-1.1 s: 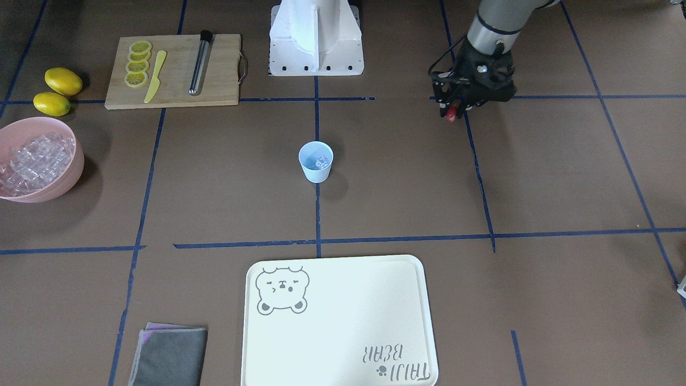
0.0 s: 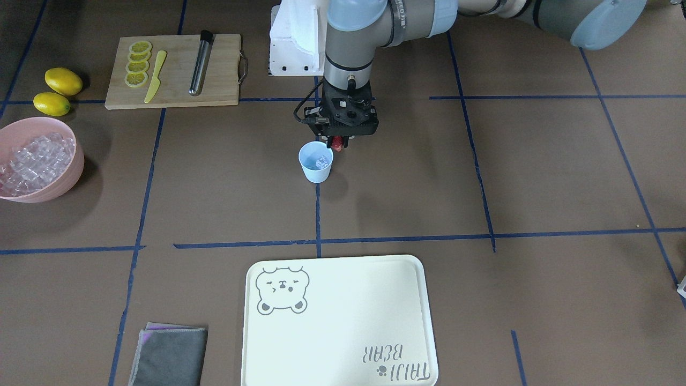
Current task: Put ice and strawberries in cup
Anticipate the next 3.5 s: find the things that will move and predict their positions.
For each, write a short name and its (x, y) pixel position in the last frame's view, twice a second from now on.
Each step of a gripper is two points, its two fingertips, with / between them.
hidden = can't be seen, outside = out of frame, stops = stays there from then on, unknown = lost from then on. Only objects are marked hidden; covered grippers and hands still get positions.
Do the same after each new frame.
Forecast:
red strawberry: (337, 144) (320, 141) (314, 144) (313, 152) (313, 159) stops
robot's left gripper: (335, 144)/(321, 144) (322, 140)/(308, 140) (327, 136)/(301, 137) (368, 134)/(328, 134) (493, 148)/(448, 139) (653, 158)/(605, 146) outside/(682, 125) outside

